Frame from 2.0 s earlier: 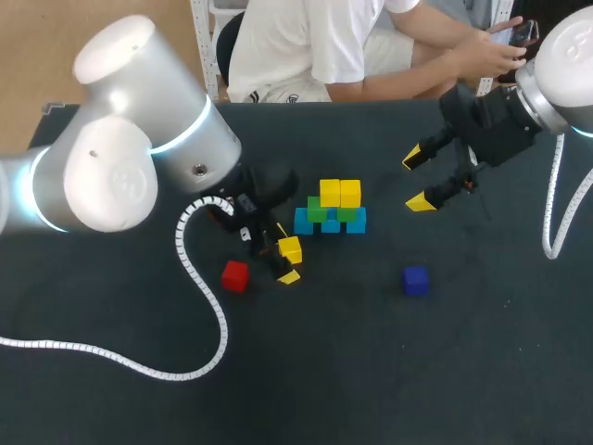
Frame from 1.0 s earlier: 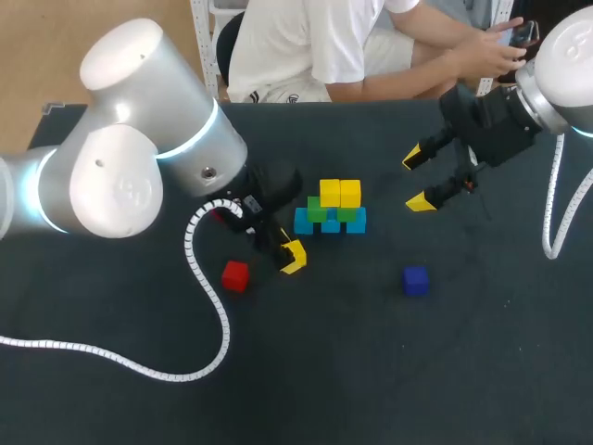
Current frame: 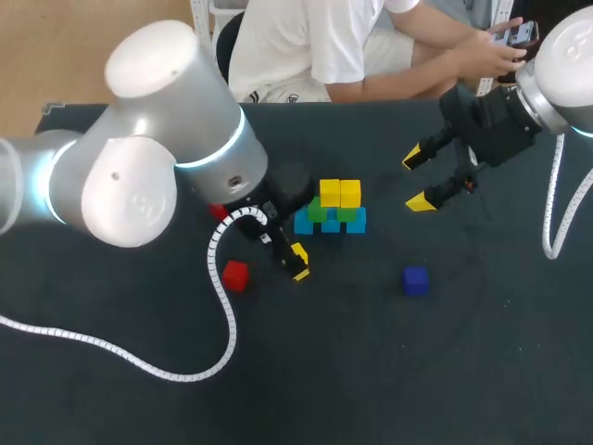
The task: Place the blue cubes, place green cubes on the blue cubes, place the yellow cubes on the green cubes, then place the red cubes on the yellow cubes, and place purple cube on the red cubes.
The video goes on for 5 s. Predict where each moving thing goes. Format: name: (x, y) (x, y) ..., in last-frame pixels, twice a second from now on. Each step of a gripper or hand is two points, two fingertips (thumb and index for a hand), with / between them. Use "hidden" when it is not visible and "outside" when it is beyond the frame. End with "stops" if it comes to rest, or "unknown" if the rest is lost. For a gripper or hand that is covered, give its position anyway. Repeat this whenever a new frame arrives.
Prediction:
yellow cube: (296, 258) (296, 259) (296, 259) (296, 259) (297, 258) (298, 258) (299, 239) (299, 220) (300, 205) (302, 198) (304, 198)
robot's left gripper: (282, 244)/(300, 275) (285, 249)/(299, 271) (283, 245)/(304, 279) (285, 247)/(304, 278) (290, 255)/(299, 271) (292, 254)/(299, 267) (291, 237)/(295, 251) (291, 219)/(293, 235) (300, 201)/(302, 215) (302, 192)/(302, 206) (304, 194)/(304, 208)

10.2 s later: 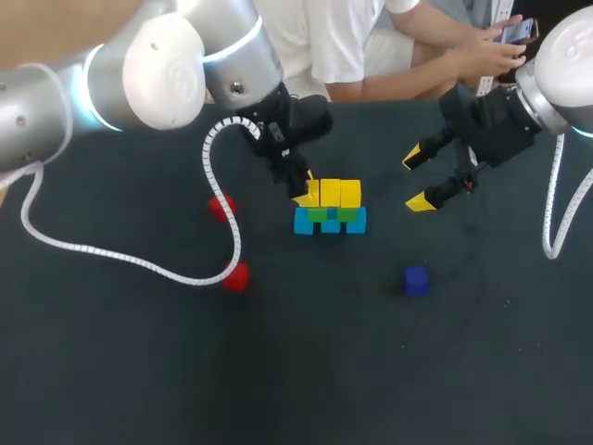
robot's left gripper: (309, 188)/(308, 201) (310, 189)/(309, 201) (310, 183)/(308, 207) (312, 167)/(310, 204) (296, 170)/(289, 210) (275, 168)/(269, 211) (256, 190)/(250, 234) (249, 177)/(244, 222) (243, 219)/(234, 261) (239, 253)/(231, 296) (235, 253)/(227, 293)

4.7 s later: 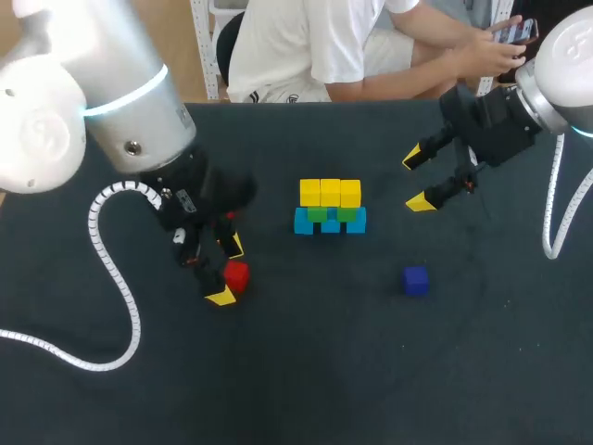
robot's left gripper: (235, 256)/(227, 300) (239, 248)/(235, 284) (235, 251)/(230, 289) (235, 251)/(230, 289) (235, 248)/(231, 286) (225, 242)/(222, 280) (227, 262)/(224, 297) (231, 255)/(227, 289) (228, 249)/(226, 283) (227, 250)/(223, 283) (227, 257)/(224, 289)

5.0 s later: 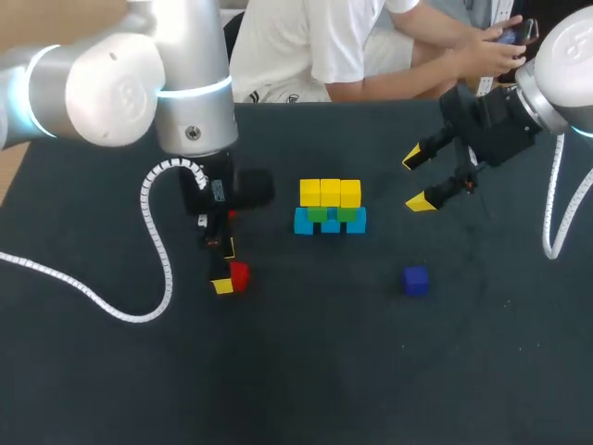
red cube: (235, 276) (235, 276) (235, 276) (236, 277) (238, 284) (239, 286) stops
robot's left gripper: (227, 257)/(224, 289) (229, 258)/(226, 290) (230, 262)/(229, 295) (232, 264)/(232, 301) (232, 268)/(232, 300) (236, 278)/(236, 296) (234, 270)/(238, 308) (229, 273)/(236, 312) (223, 274)/(231, 314) (222, 267)/(231, 307) (227, 261)/(236, 301)

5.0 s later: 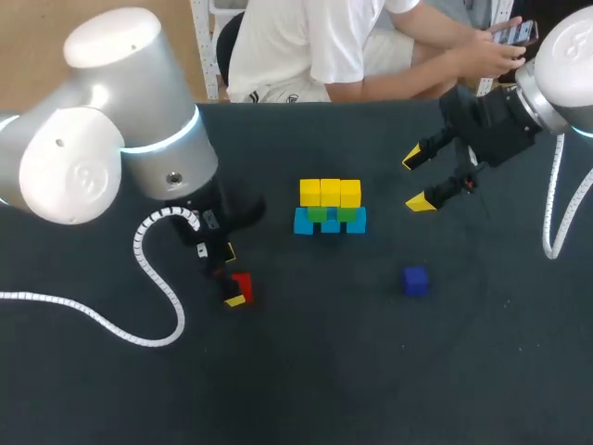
red cube: (241, 288) (241, 288) (241, 288) (241, 288) (241, 285) (244, 268) (262, 227) (279, 201) (291, 187) (298, 182) (302, 178)
hand on the left: (492, 35)/(525, 50) (494, 35)/(525, 50) (453, 7)/(468, 10) (443, 0)/(454, 0) (443, 0)/(454, 0) (486, 10)/(498, 22) (483, 31)/(528, 41) (482, 31)/(526, 43) stops
robot's left gripper: (227, 261)/(236, 301) (230, 263)/(239, 302) (233, 265)/(242, 304) (230, 266)/(239, 304) (232, 272)/(238, 297) (237, 264)/(240, 277) (255, 222)/(257, 237) (273, 192)/(274, 207) (287, 180)/(288, 194) (295, 174)/(295, 188) (295, 174)/(295, 188)

